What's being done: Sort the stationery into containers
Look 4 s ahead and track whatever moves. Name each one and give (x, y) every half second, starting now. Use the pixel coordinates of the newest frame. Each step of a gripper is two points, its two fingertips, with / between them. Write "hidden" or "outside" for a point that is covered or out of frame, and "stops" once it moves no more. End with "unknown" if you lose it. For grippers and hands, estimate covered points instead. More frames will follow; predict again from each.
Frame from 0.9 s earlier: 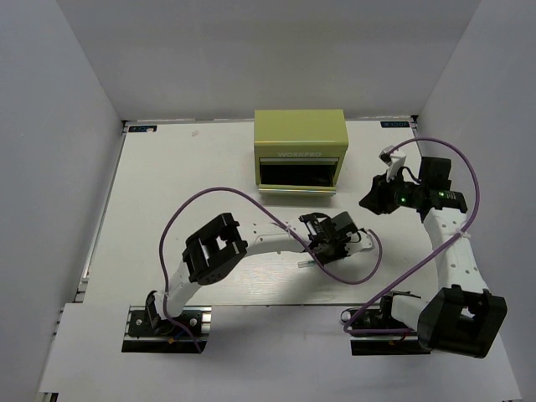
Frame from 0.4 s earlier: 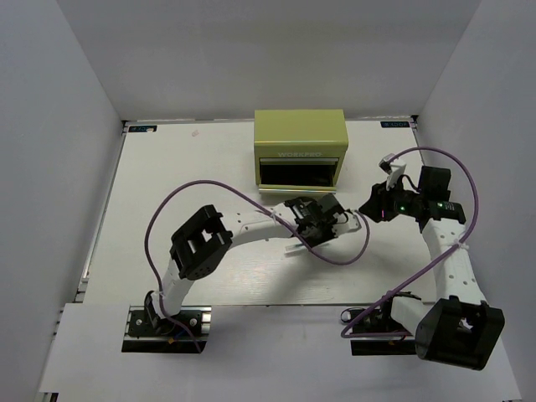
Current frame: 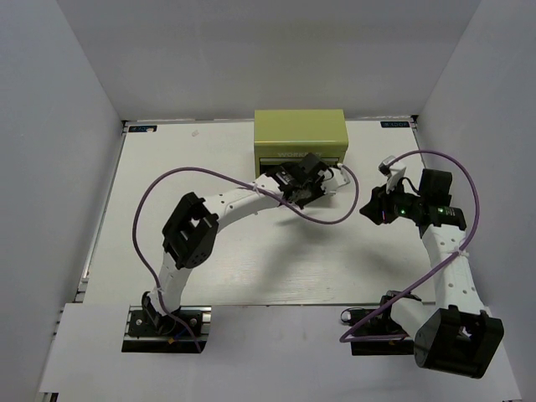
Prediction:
robot's left gripper: (306, 195)/(306, 197) (306, 171)/(307, 173) (304, 161)/(310, 182) (294, 156)/(308, 180) (246, 210)/(270, 226) (228, 236)/(251, 238) (226, 240)/(250, 239) (227, 240)/(250, 239) (232, 237)/(256, 238)
robot's right gripper: (360, 210)/(368, 204) (360, 213)/(368, 207) (355, 221)/(366, 211) (354, 222)/(354, 222) (332, 215)/(332, 215) (309, 189)/(309, 189) (309, 176)/(310, 174) (303, 186)/(309, 174) (309, 179)/(330, 160)

